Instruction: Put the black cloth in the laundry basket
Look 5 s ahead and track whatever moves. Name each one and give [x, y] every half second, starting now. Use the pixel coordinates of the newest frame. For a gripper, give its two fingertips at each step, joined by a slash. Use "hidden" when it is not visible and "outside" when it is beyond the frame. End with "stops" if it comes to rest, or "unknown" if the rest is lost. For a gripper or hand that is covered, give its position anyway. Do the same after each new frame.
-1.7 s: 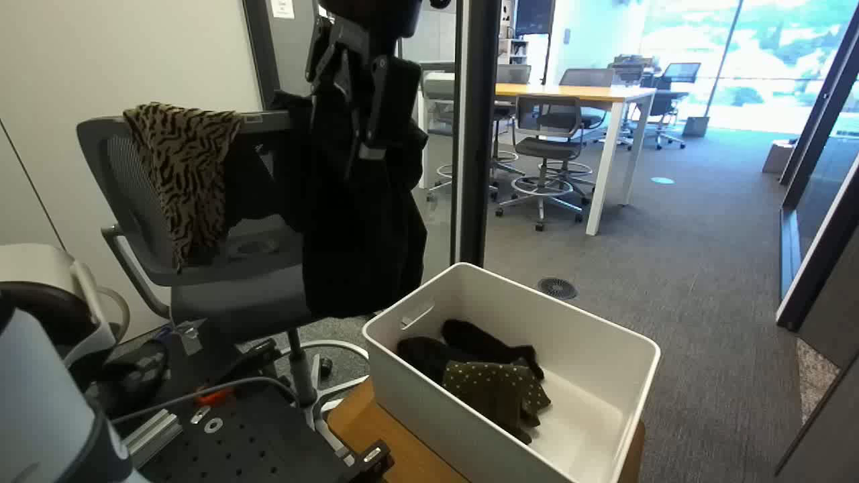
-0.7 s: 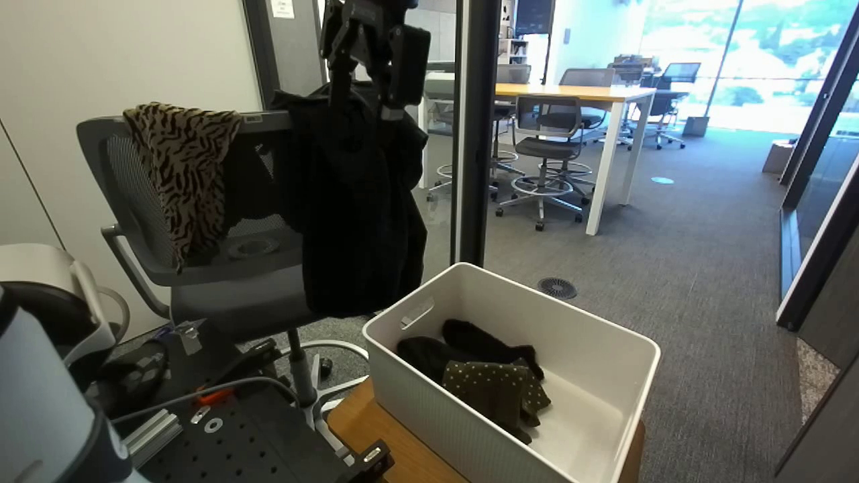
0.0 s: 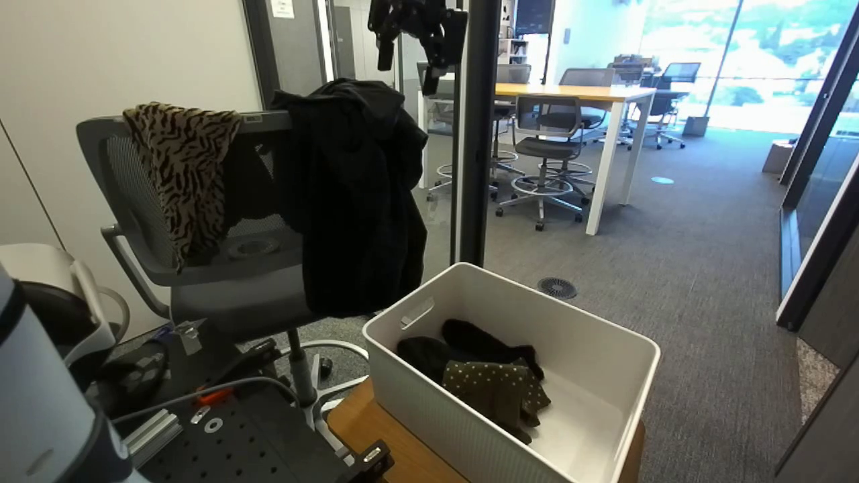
black cloth: [354, 196] [354, 196] [353, 196] [352, 197] [351, 197] [351, 197] [352, 197] [355, 193] [357, 190] [377, 158] [403, 146]
gripper: [426, 94]/[385, 72] [410, 82]/[373, 57] [375, 94]/[339, 69] [371, 112]/[336, 92] [368, 110]/[333, 92] [365, 111]/[336, 96] [359, 107]/[344, 99] [360, 101]/[350, 96] [362, 97]/[352, 92] [381, 57]/[372, 53] [405, 14]/[396, 13]

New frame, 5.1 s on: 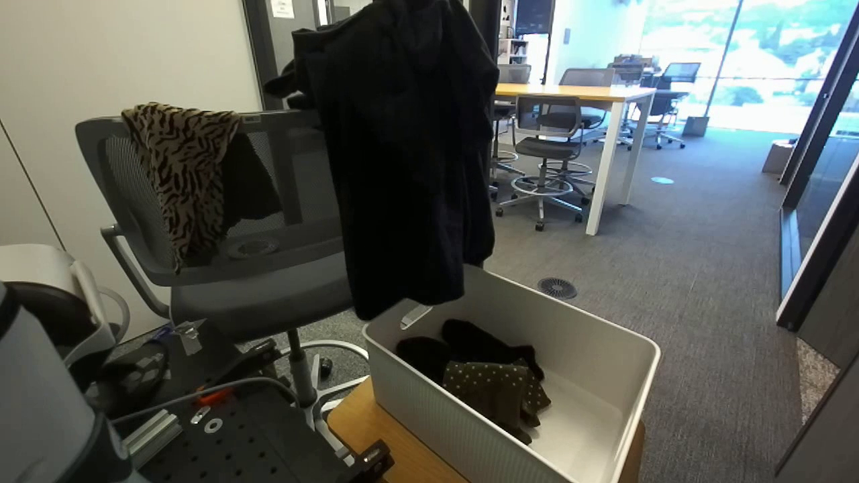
black cloth: [407, 145] [452, 220] [463, 275] [471, 329] [479, 382] [488, 388] [495, 392] stops
gripper: [411, 13]/[401, 12] [467, 79]/[456, 80] [513, 197]/[503, 193] [495, 280]/[487, 273] [477, 319]/[470, 311] [483, 326]/[476, 319] [487, 338]/[481, 330] [490, 338]/[484, 328] [498, 290]/[478, 267] [471, 199]/[436, 181] [402, 132]/[361, 122]

